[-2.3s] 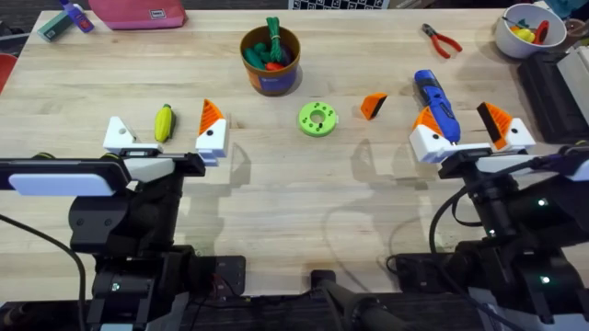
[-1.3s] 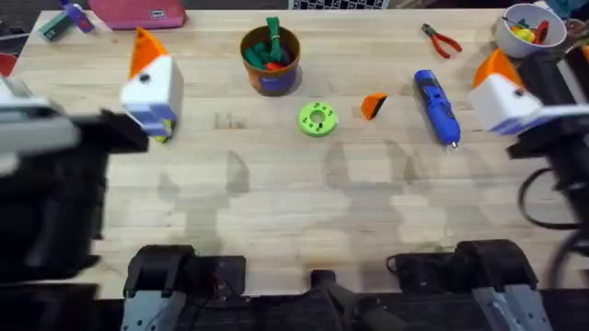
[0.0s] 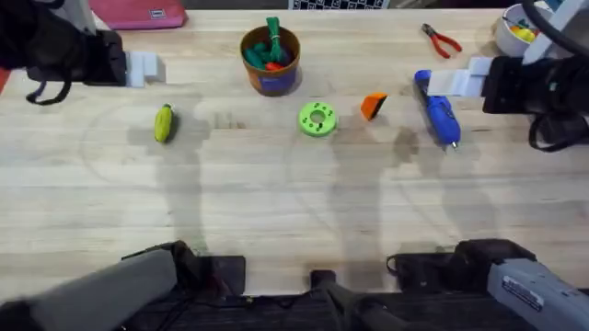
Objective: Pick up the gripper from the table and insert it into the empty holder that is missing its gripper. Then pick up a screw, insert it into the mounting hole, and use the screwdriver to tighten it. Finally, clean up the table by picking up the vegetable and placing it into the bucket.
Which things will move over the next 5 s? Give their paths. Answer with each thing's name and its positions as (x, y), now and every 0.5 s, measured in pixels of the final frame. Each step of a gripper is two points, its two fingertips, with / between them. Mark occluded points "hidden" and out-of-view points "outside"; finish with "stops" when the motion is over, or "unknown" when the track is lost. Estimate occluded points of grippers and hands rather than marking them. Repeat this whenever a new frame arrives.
yellow toy corn: (164, 123) (163, 124) (157, 123) (152, 122) (152, 122) (152, 122) (152, 122) (152, 122) (152, 122) (152, 122) hidden
left gripper: (85, 74)/(162, 81) (116, 101)/(183, 116) (133, 113)/(182, 128) (127, 105)/(168, 118) (104, 86)/(158, 96) (81, 66)/(147, 75) (81, 68)/(155, 78) (77, 73)/(163, 80) (66, 82)/(169, 81) (55, 91)/(175, 82) (92, 67)/(209, 79)

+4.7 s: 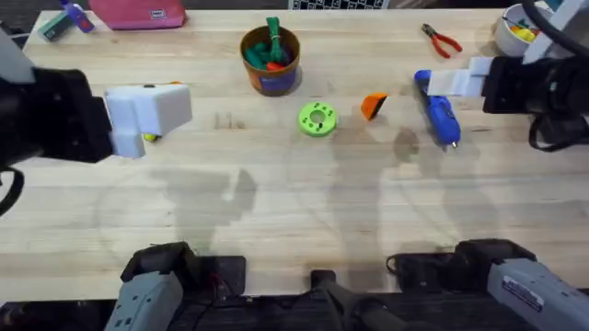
left gripper: (51, 95)/(178, 83) (120, 49)/(229, 77) (189, 97)/(275, 139) (209, 111)/(286, 159) (239, 131)/(300, 195) stops
right gripper: (433, 92)/(504, 94) (433, 92)/(504, 94) (433, 92)/(504, 94) (433, 92)/(504, 94) (433, 92)/(504, 94) (433, 92)/(504, 94) (433, 92)/(504, 93) (433, 91)/(504, 93) (418, 96)/(486, 95) (383, 109)/(441, 100) (356, 117)/(403, 104)

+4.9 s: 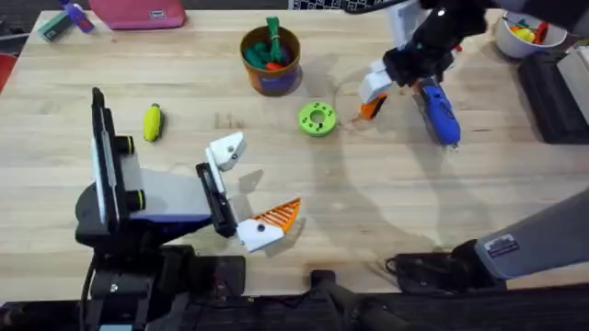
orange gripper finger piece: (374, 106) (373, 101) (373, 97) (377, 46) (341, 63) (318, 93) (301, 122) (286, 146) (276, 150) (265, 152) (258, 154)
right gripper: (354, 120)/(405, 105) (361, 108)/(393, 101) (369, 97)/(382, 98) (374, 46)/(379, 56) (339, 63)/(344, 75) (318, 93)/(322, 104) (302, 121)/(306, 131) (287, 144)/(291, 154) (276, 148)/(281, 158) (265, 149)/(270, 160) (258, 151)/(263, 161)

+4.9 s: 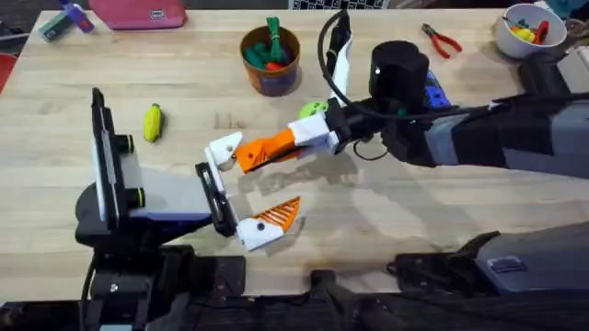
orange gripper finger piece: (259, 154) (258, 151) (256, 148) (248, 147) stops
left gripper: (241, 132)/(300, 196) (241, 132)/(300, 196) (240, 132)/(300, 195) (238, 130)/(299, 192) (239, 130)/(299, 194) (239, 130)/(299, 194) (238, 130)/(299, 192) (237, 129)/(298, 191) (252, 134)/(299, 193) (266, 139)/(300, 194) (275, 143)/(300, 195)
right gripper: (259, 152)/(263, 162) (257, 149)/(262, 159) (254, 145)/(260, 156) (248, 143)/(253, 154) (245, 144)/(250, 156) (241, 145)/(246, 158) (240, 143)/(245, 157) (238, 141)/(244, 155) (236, 137)/(249, 155) (234, 133)/(253, 155) (233, 130)/(256, 154)

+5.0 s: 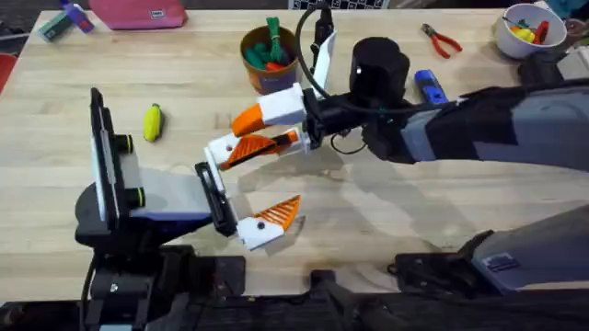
small black screw: hidden (320, 126) (320, 126) (320, 126) (320, 126) (320, 126) (320, 126) (320, 127) (318, 128) (320, 104) (310, 74)
right gripper: (233, 130)/(256, 154) (283, 119)/(306, 138) (342, 115)/(387, 119) (325, 121)/(370, 117) (308, 128)/(354, 115) (306, 130)/(340, 121) (307, 131)/(329, 125) (312, 130)/(324, 127) (316, 129)/(320, 128) (317, 103)/(322, 102) (307, 73)/(312, 71)

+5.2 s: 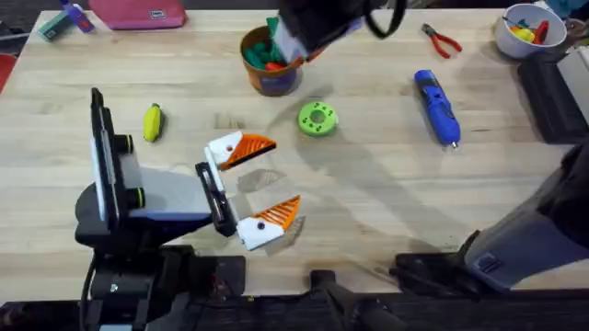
right gripper: (299, 64)/(305, 62) (268, 101)/(274, 99) (237, 137)/(244, 137) (232, 139)/(238, 139) (227, 142)/(234, 142) (229, 144)/(236, 144) (227, 145)/(234, 145) stops

